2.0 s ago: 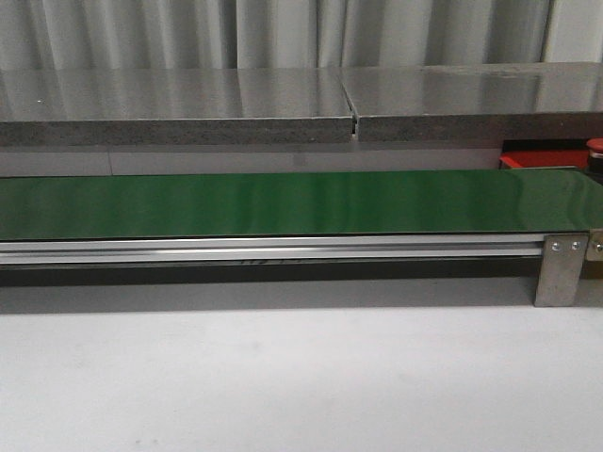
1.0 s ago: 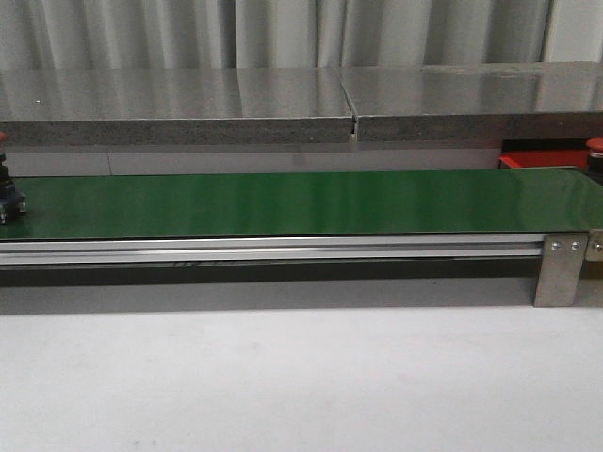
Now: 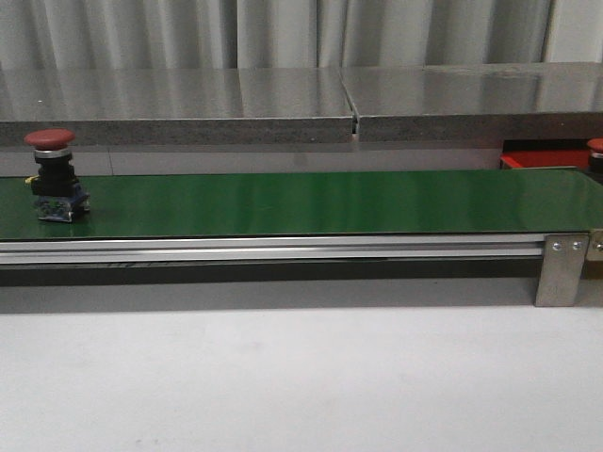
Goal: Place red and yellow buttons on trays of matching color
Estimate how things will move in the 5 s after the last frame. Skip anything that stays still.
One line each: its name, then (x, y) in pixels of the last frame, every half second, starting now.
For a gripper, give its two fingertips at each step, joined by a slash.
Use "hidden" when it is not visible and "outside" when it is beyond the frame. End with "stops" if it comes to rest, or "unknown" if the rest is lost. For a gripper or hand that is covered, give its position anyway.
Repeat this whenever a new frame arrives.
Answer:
red push button: (57, 175) (90, 174) (121, 174) (153, 173) (183, 173) (214, 173) (246, 173) (277, 172) (309, 172) (340, 171) (371, 170)
yellow push button: hidden hidden hidden hidden hidden hidden hidden (0, 173) (21, 173) (45, 172) (74, 171)

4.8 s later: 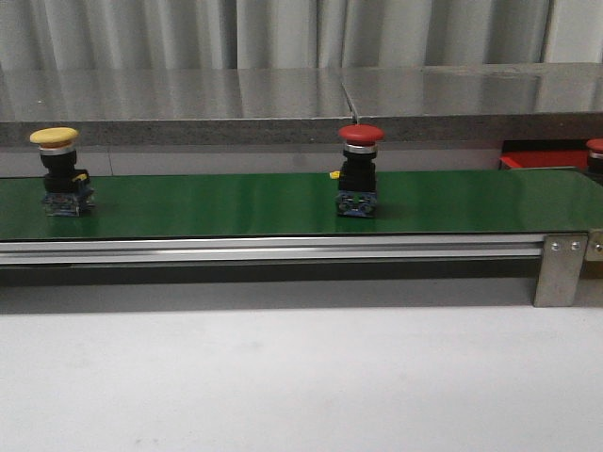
red push button: (358, 170) (390, 170) (421, 170) (452, 169) (482, 169) hidden hidden hidden hidden hidden hidden
yellow push button: (62, 171) (92, 171) (122, 171) (152, 170) (182, 169) (214, 169) (246, 168) (277, 168) (305, 167) (334, 167) (364, 167)
robot's right gripper: outside outside outside (499, 124)/(557, 129) (465, 147)/(509, 149) (520, 65)/(550, 68) outside outside outside outside outside

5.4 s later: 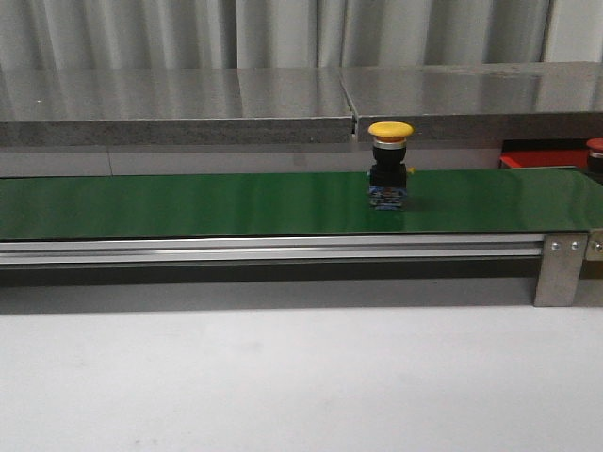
yellow push button: (389, 166) (421, 165) (452, 165) (484, 164) (515, 164) (541, 165) (581, 123) hidden hidden hidden hidden
robot's right gripper: outside outside outside (599, 129)/outside (539, 146)/(586, 146) (520, 153)/(552, 153) (539, 111)/(568, 113) outside outside outside outside

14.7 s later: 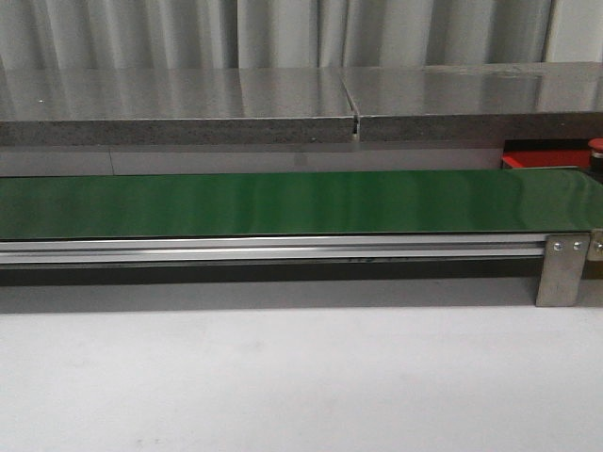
red push button: hidden hidden hidden hidden hidden (0, 176) (18, 176) (49, 175) (79, 175) (109, 174) (139, 174)

